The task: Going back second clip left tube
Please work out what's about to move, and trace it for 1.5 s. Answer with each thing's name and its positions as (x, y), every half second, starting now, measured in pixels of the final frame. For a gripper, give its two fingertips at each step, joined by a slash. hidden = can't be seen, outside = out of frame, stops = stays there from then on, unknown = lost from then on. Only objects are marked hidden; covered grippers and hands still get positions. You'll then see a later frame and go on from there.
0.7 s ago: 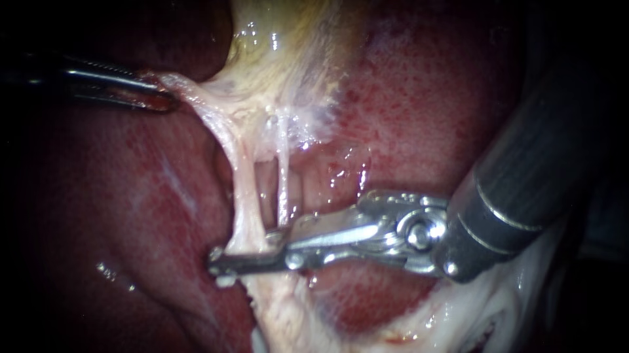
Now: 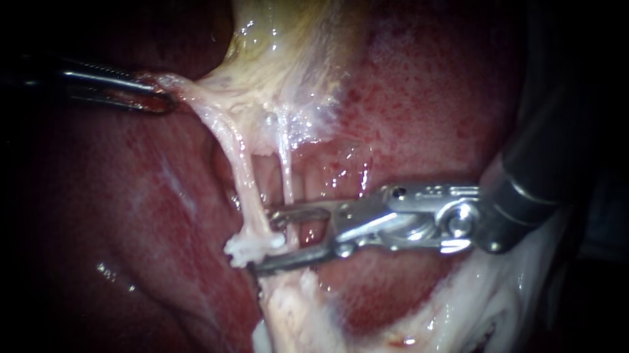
white surgical clip: (255, 247) (254, 248) (261, 250) (271, 254)
gallbladder with pale tubes: (277, 103) (276, 103) (282, 105) (289, 108)
left gripper: (168, 82)/(173, 104) (165, 82)/(171, 104) (183, 90)/(189, 112) (207, 101)/(213, 124)
right gripper: (261, 216)/(250, 270) (337, 192)/(335, 257) (374, 178)/(375, 245) (383, 173)/(384, 239)

